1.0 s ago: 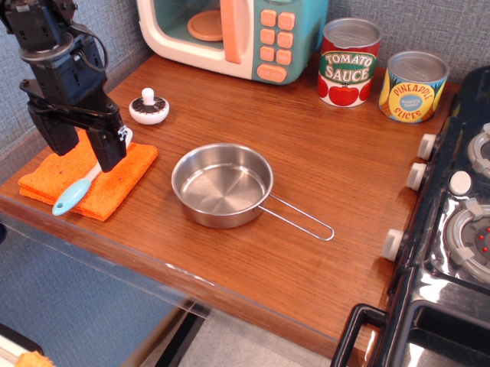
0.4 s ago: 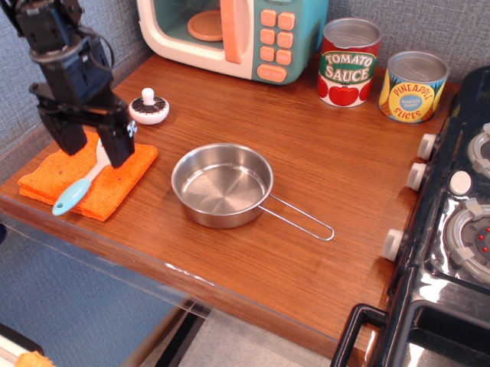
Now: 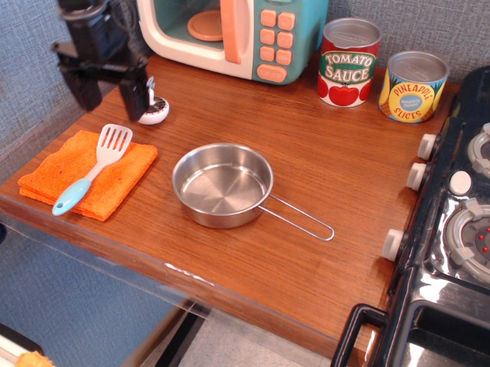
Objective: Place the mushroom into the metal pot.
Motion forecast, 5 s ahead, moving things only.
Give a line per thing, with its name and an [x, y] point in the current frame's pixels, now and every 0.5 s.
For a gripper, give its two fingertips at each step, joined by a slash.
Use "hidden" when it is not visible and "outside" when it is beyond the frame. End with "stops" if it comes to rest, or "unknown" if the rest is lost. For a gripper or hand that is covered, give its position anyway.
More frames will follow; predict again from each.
white toy mushroom: [149, 109] [149, 109] [149, 109] [149, 109] [149, 109] [175, 101] [188, 171] [190, 183] [198, 187] [201, 190] [205, 192]
metal pot with wire handle: [224, 186] [224, 186] [224, 186] [224, 186] [224, 186] [224, 186] [224, 186] [222, 186] [215, 190] stops
black robot gripper: [92, 106]/[138, 118] [116, 86]/[160, 96] [123, 91]/[166, 100] [134, 101]/[157, 105] [140, 106]/[151, 109] [164, 99]/[178, 102] [177, 171]/[191, 177] [178, 182]/[193, 187] [181, 174]/[202, 183] [154, 138]/[188, 151] [126, 102]/[173, 118]

